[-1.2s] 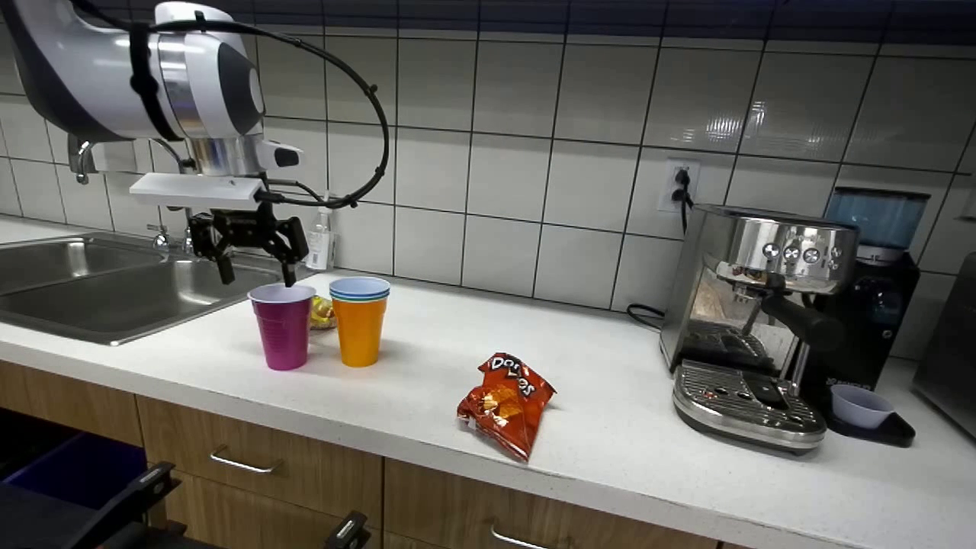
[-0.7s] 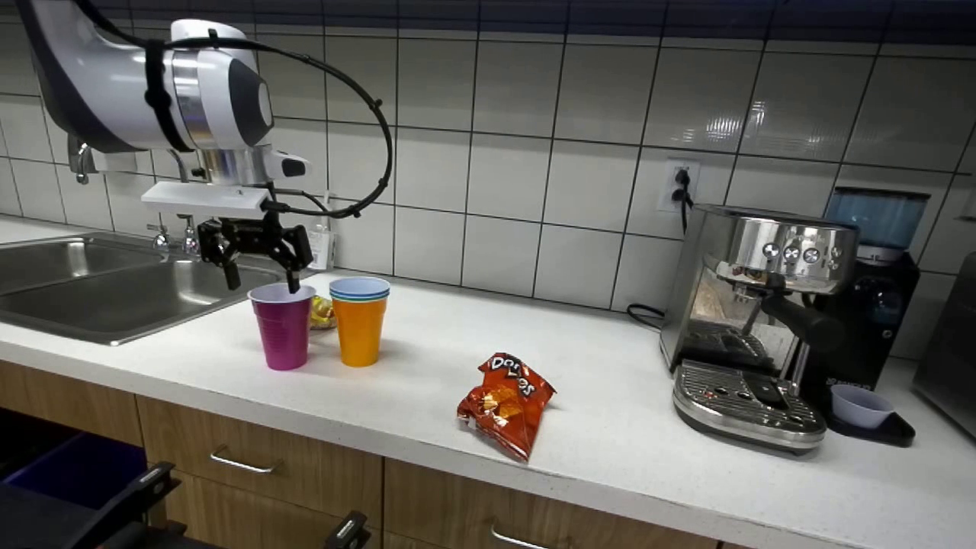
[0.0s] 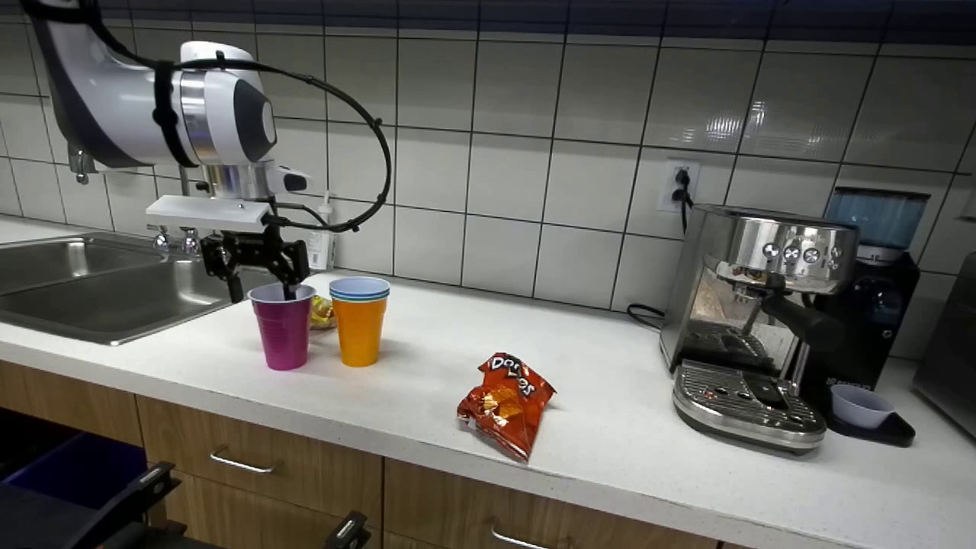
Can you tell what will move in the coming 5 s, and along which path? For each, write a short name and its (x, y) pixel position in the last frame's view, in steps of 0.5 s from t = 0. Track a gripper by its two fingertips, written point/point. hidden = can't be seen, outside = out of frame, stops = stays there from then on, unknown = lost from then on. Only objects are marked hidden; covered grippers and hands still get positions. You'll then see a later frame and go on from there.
magenta plastic cup: (284, 326) (282, 320) (281, 314) (280, 301) (280, 275) (290, 255) (299, 236) (303, 226) (307, 222) (319, 224) (334, 228)
gripper: (290, 302)/(238, 300) (272, 310)/(252, 309) (266, 305)/(265, 305) (259, 282)/(257, 282) (259, 257)/(257, 257) (264, 239)/(262, 239) (277, 223)/(276, 223) (279, 213)/(277, 213) (281, 205)/(279, 205) (298, 211)/(296, 211) (314, 214)/(312, 214)

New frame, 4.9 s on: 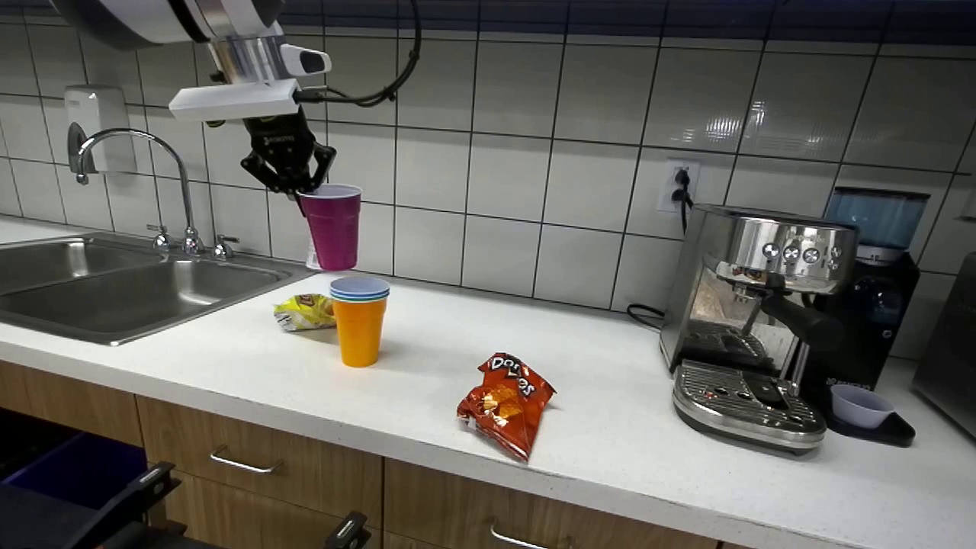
magenta plastic cup: (332, 227) (340, 230) (348, 232) (354, 237) (354, 241) (355, 246) (357, 252) (360, 260) (361, 274) (360, 304) (360, 314)
gripper: (310, 214)/(309, 214) (321, 216)/(319, 216) (327, 219)/(325, 219) (333, 221)/(331, 221) (333, 227)/(331, 227) (334, 230)/(332, 230) (336, 236)/(334, 237) (341, 243)/(339, 243) (344, 249)/(338, 249) (358, 243)/(322, 247) (367, 236)/(313, 242)

